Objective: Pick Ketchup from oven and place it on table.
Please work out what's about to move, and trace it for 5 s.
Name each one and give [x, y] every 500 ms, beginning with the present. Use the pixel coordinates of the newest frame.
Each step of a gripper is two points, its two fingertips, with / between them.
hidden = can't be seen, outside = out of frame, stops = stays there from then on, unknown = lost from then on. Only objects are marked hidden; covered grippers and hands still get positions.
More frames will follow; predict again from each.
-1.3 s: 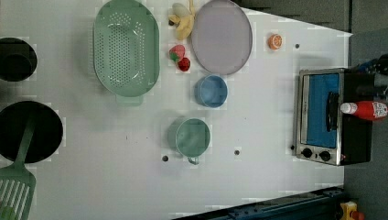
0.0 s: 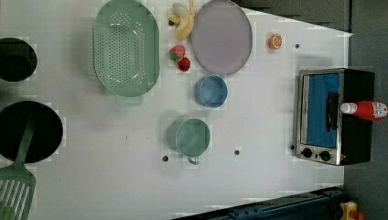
red ketchup bottle: [366, 110] [366, 110] [366, 110] [366, 111] [365, 110] [368, 108] [378, 95] [372, 82] [347, 79] [300, 97] [271, 113]
black robot gripper: outside outside [382, 101]/[380, 123] [379, 100]/[377, 124] [374, 100]/[373, 123] [375, 100]/[373, 121] outside outside [342, 63]/[359, 84] [294, 80]/[315, 100] [267, 100]/[285, 117]

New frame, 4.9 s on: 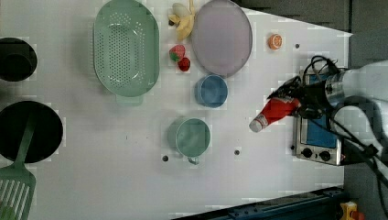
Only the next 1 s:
red ketchup bottle: [276, 111] [258, 120] [247, 120]
black robot gripper: [271, 97]/[289, 115] [254, 108]/[271, 123] [247, 106]/[263, 125]

